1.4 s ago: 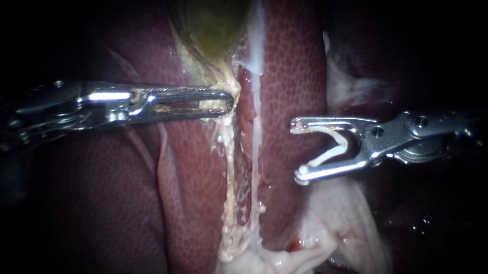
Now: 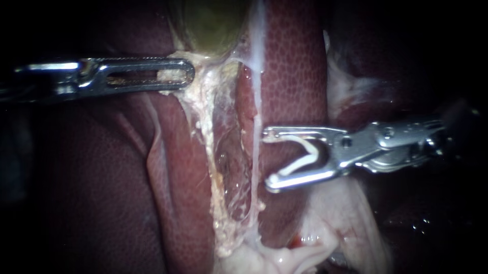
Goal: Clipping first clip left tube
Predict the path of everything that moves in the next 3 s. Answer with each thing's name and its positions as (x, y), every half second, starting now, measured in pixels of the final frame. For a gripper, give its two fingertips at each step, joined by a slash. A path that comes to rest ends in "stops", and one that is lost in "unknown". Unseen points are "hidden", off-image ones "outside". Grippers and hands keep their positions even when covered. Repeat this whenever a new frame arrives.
white surgical clip: (294, 158) (237, 177) (226, 187) (217, 207) (210, 212) (203, 209) (200, 204)
cream-colored duct: (212, 160) (210, 161) (208, 161) (205, 162) stops
right gripper: (263, 133)/(268, 186) (214, 157)/(213, 200) (209, 166)/(203, 212) (194, 186)/(196, 232) (185, 193)/(189, 236) (177, 202)/(180, 224) (175, 201)/(177, 213)

